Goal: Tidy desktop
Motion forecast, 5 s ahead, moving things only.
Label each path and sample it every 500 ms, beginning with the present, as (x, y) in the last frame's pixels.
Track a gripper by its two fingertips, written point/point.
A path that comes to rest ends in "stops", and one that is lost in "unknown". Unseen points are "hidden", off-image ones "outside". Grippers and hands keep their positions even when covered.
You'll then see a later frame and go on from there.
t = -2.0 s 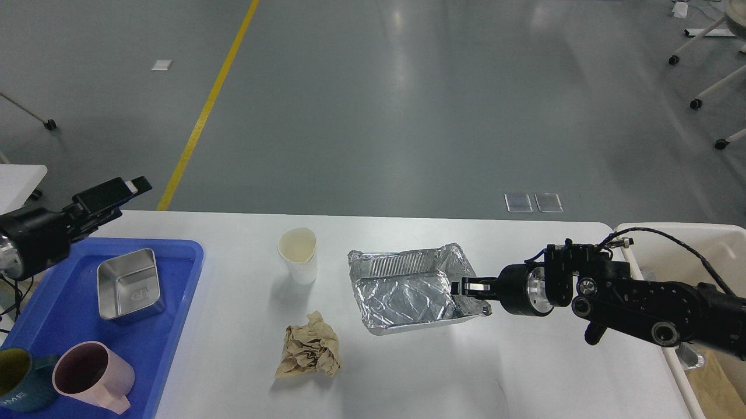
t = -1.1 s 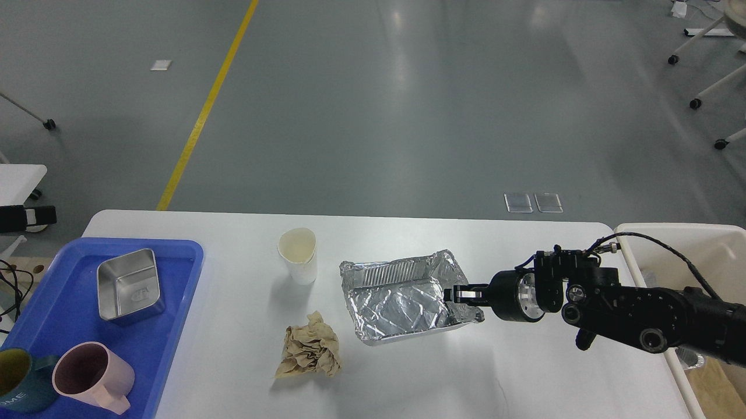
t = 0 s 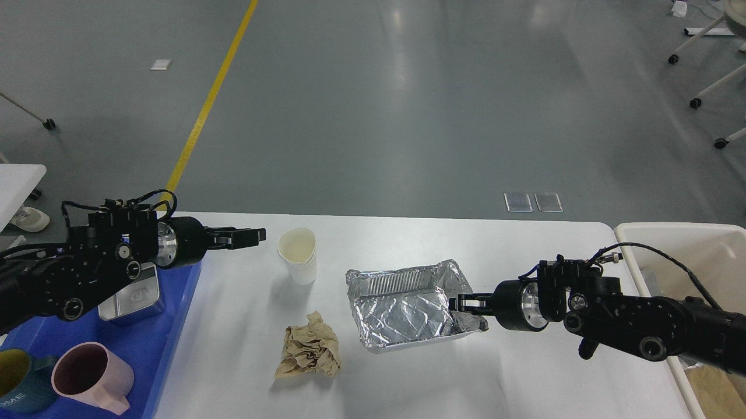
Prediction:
white paper cup: (300, 255) (300, 255) (300, 256) (297, 251) (280, 187) (322, 121) (440, 210) (439, 242) (433, 270) (427, 282) (430, 274)
robot's left gripper: (262, 231)/(230, 229) (294, 235)/(268, 232) (289, 246)/(286, 246) (288, 252)/(288, 252) (258, 175)/(258, 175) (298, 82)/(297, 82) (440, 196)/(440, 196) (429, 221)/(428, 220) (431, 245)/(430, 243) (434, 259)/(422, 244) (455, 246)/(433, 220)

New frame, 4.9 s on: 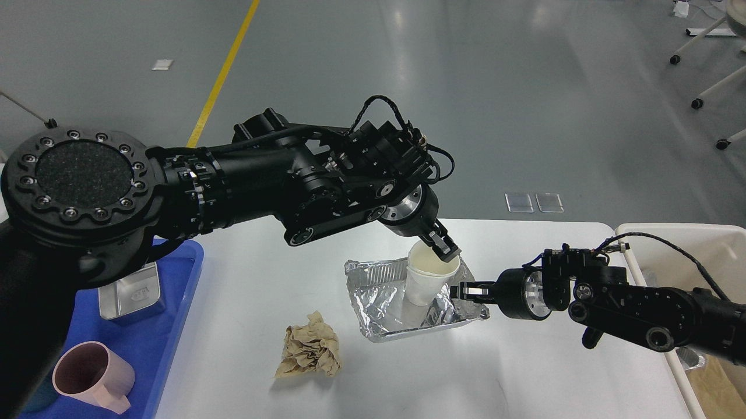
white paper cup: (430, 275) (434, 271) (439, 273) (441, 275) (439, 276) (434, 277) (438, 276) (441, 276) (447, 275) stops
crumpled brown paper: (310, 348) (310, 348) (310, 348) (310, 348) (310, 348) (310, 348) (310, 348) (310, 348) (311, 348) (309, 342) (293, 308)
robot's left gripper: (452, 248)/(431, 222) (410, 189)/(385, 168) (266, 215)/(242, 199) (167, 226)/(137, 212) (30, 219)/outside (26, 227)/outside (191, 288)/(156, 273) (266, 320)/(236, 302) (315, 334)/(287, 314) (307, 342)/(306, 341) (297, 325)/(297, 325)

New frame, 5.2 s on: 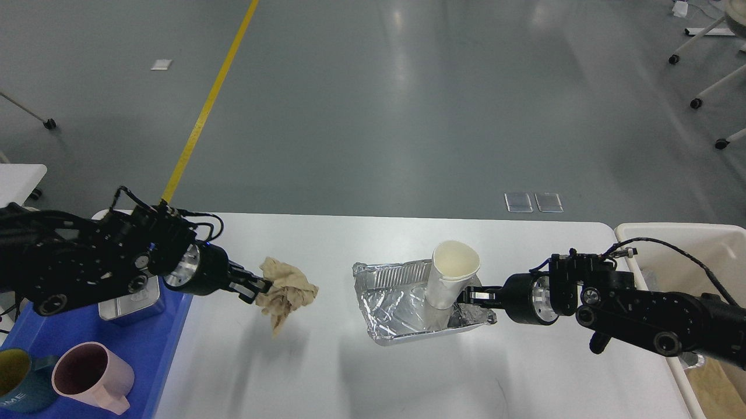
aluminium foil tray: (421, 299) (419, 299) (420, 299) (421, 298) (419, 295) (416, 297) (429, 287) (497, 245) (627, 239) (721, 281) (728, 310)
white paper cup: (451, 274) (449, 274) (449, 274) (449, 272) (448, 269) (445, 267) (458, 259) (535, 230) (666, 248) (738, 294) hidden
crumpled brown paper: (284, 291) (211, 155) (226, 130) (301, 182) (380, 259) (392, 286) (410, 287) (482, 238) (624, 229) (713, 261) hidden
robot's left gripper: (272, 288)/(272, 288) (180, 148)/(179, 148) (182, 85)/(181, 84) (305, 198)/(305, 198) (365, 247)/(364, 246) (388, 274)/(370, 260) (412, 263)/(380, 240) (405, 159)/(370, 161) (288, 82)/(275, 115) (229, 82)/(231, 122) (204, 81)/(214, 122)
robot's right gripper: (455, 295)/(455, 295) (454, 295)/(454, 295) (455, 294)/(455, 294) (455, 293)/(455, 293) (453, 290)/(453, 290) (452, 287)/(452, 287) (451, 288)/(451, 288) (522, 247)/(522, 247) (666, 263)/(666, 263) outside outside

